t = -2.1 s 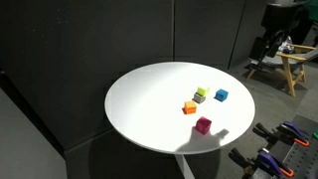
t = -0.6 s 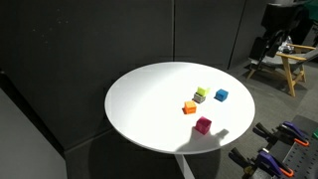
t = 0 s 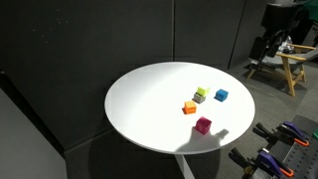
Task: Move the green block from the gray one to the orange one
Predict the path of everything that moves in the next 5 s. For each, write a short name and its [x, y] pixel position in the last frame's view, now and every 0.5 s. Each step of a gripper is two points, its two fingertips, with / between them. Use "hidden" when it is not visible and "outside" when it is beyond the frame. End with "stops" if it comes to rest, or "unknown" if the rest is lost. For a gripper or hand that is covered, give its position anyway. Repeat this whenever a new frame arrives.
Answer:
gripper: [271, 57]/[256, 69] [271, 57]/[255, 69] [262, 54]/[246, 62] [243, 54]/[227, 58] [232, 57]/[217, 60] [226, 58]/[214, 62] [221, 57]/[210, 61] [215, 63]/[205, 67] [213, 69]/[203, 73] [211, 72]/[201, 76] [211, 75]/[201, 80]

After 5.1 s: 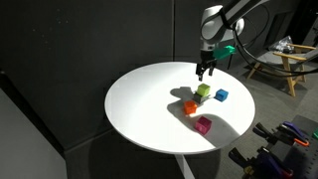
green block: [203, 90] [203, 90] [203, 90] [203, 90] [203, 90] [203, 90] [203, 90] [204, 90] [204, 86] [203, 78] [199, 76]
gripper: [211, 76]/[201, 80] [210, 76]/[201, 81] [209, 77]/[200, 81] [206, 80]/[197, 85] [207, 80]/[198, 85] [208, 81]/[198, 86] [208, 84]/[199, 89] [207, 87]/[201, 91] [206, 86]/[201, 88] [205, 77]/[200, 80] [201, 74]/[197, 77]

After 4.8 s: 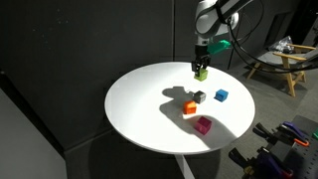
green block: [201, 75] [198, 78] [198, 83] [199, 85] [199, 86] [199, 87] [197, 88] [194, 90] [193, 92] [193, 94] [192, 96]
gripper: [203, 74]/[198, 76] [199, 77]/[196, 80] [199, 82]/[198, 86] [200, 84]/[200, 89] [200, 84]/[200, 89] [198, 84]/[198, 89] [194, 84]/[194, 89] [192, 88]/[193, 92] [193, 90]/[195, 94] [192, 91]/[194, 96] [190, 94]/[192, 99]

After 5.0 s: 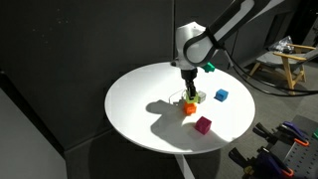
gripper: [190, 94]/[192, 99] [190, 95]/[192, 100] [191, 95]/[193, 99] [191, 96]/[193, 100] [190, 92]/[193, 101] [189, 91]/[192, 99] [192, 84]/[193, 93] [204, 78]/[200, 87] [219, 71]/[209, 79] [233, 67]/[222, 75] [239, 60]/[227, 67]

